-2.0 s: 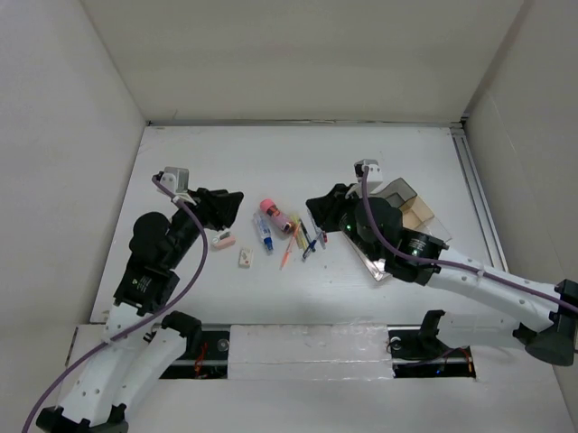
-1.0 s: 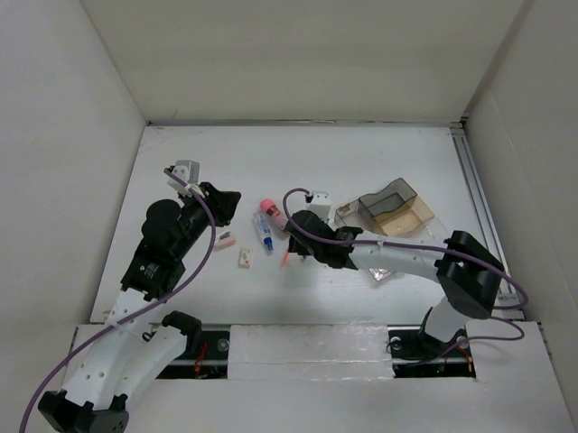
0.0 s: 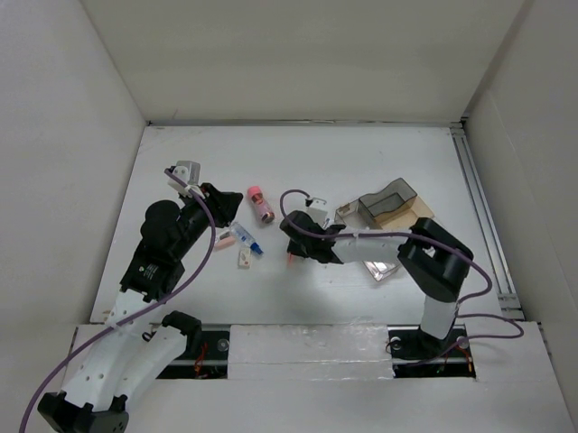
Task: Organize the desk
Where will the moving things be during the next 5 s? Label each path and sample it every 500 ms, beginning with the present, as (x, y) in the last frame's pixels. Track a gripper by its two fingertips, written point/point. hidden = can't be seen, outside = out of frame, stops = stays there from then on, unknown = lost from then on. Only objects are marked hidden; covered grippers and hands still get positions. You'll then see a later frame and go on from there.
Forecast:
orange highlighter pen: (292, 244) (330, 202) (401, 198) (390, 192) (385, 194) hidden (383, 196) stops
dark blue pen: hidden (316, 239) (316, 239) (316, 239) (316, 239) (316, 239) (316, 239) (314, 237) (317, 234) (379, 195) (394, 199)
pink-capped tube: (261, 204) (262, 203) (271, 199) (273, 199) (268, 202) (264, 204) (265, 203) (271, 200) (273, 199) (270, 200) (266, 202)
robot's right gripper: (292, 245)/(292, 245) (333, 199)/(333, 199) (401, 195)/(401, 195) (390, 190)/(390, 190) (390, 189)/(393, 194) (367, 190)/(367, 190) (305, 239)/(315, 241) (313, 234)/(320, 236) (317, 234)/(319, 235) (370, 189)/(371, 189) (390, 198)/(391, 199)

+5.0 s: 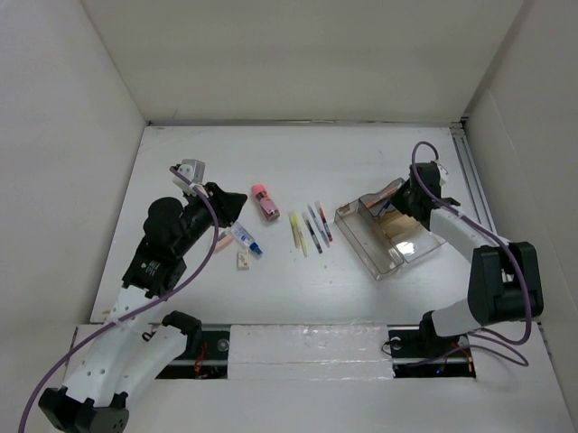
robot's right gripper: (390, 198)/(391, 199) (387, 195)/(388, 196) (387, 187)/(390, 190) (306, 222)/(310, 222) (290, 231)/(293, 231) (294, 229)/(298, 230) (303, 220)/(307, 220) (303, 226)/(306, 226) (301, 224)/(305, 224) (306, 226)/(311, 226) (305, 229)/(308, 229)

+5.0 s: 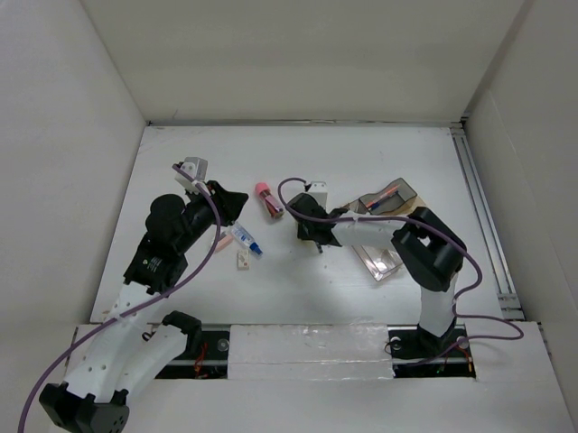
yellow highlighter pen: (305, 230) (305, 225) (364, 186) (387, 192) (386, 201) hidden (386, 205) stops
yellow highlighter pen: (299, 227) (291, 227) (291, 228) (291, 228) (291, 228) (292, 228) hidden hidden (372, 181) (390, 194) (386, 198)
robot's right gripper: (304, 230)/(307, 230) (306, 229)/(306, 229) (385, 177)/(385, 177) (386, 189)/(386, 189) (387, 196)/(388, 199) (367, 192)/(367, 192) (286, 229)/(294, 229) (297, 232)/(298, 232) (336, 198)/(336, 198) (390, 198)/(390, 198) (383, 201)/(385, 204)

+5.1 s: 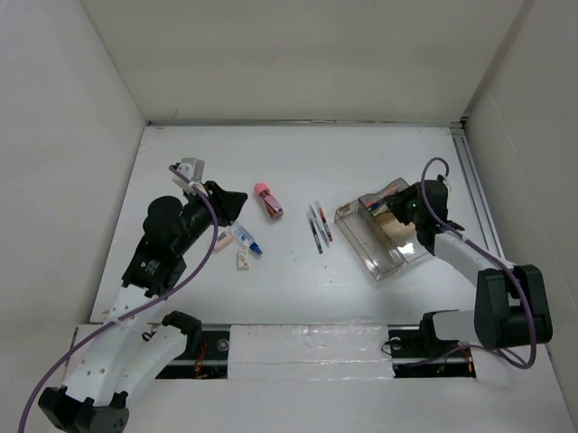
black gel pen: (313, 233) (313, 233) (313, 233) (319, 216) (337, 192) (390, 194) (384, 199) stops
robot's right gripper: (384, 198)/(386, 202) (322, 232)/(329, 233) (316, 241)/(323, 242) (309, 244)/(309, 244) (355, 188)/(355, 188) (385, 201)/(385, 201) (382, 201)/(382, 203) (370, 202)/(370, 202) (319, 220)/(321, 221) (316, 222)/(322, 223) (315, 224)/(317, 225)

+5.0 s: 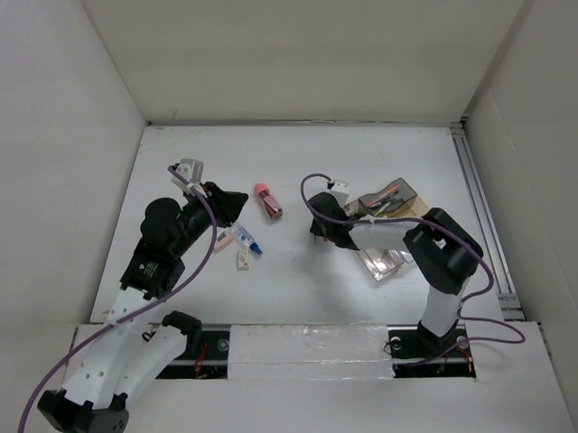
light blue pen: (315, 224) (332, 211) (379, 191) (384, 200) (378, 191) (370, 177) (370, 177) (369, 175) (367, 173) (365, 173) (371, 161)
robot's right gripper: (315, 225)/(316, 225) (310, 205)/(310, 205) (391, 194)/(391, 194) (384, 197)/(384, 197) (386, 192)/(388, 197) (359, 189)/(359, 189) (364, 166)/(369, 168) (371, 181)/(378, 184) (368, 178)/(373, 180) (360, 183)/(361, 183) (369, 174)/(369, 174)

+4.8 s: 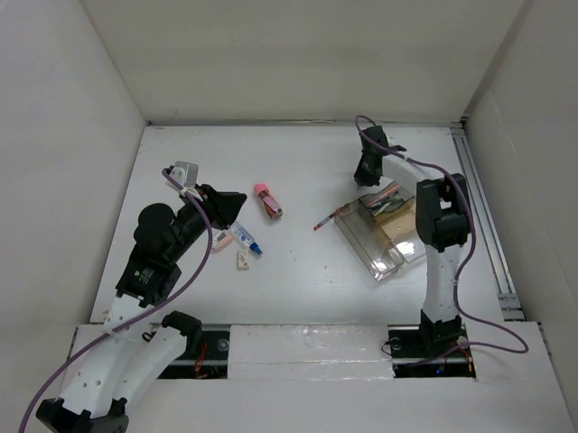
light blue pen: (363, 172) (388, 137) (392, 195) (398, 196) (390, 201) hidden (388, 202) stops
red gel pen: (331, 216) (331, 216) (331, 216) (331, 216) (331, 216) (331, 216) (331, 216) (331, 216) hidden (316, 193) (383, 175)
robot's right gripper: (362, 183)/(362, 183) (382, 147)/(383, 147) (386, 199)/(387, 200) (392, 198)/(392, 198) (389, 200)/(389, 205) (373, 188)/(373, 188) (317, 209)/(325, 213) (317, 222)/(327, 226) (319, 221)/(321, 222) (314, 207)/(314, 207) (379, 194)/(379, 194)

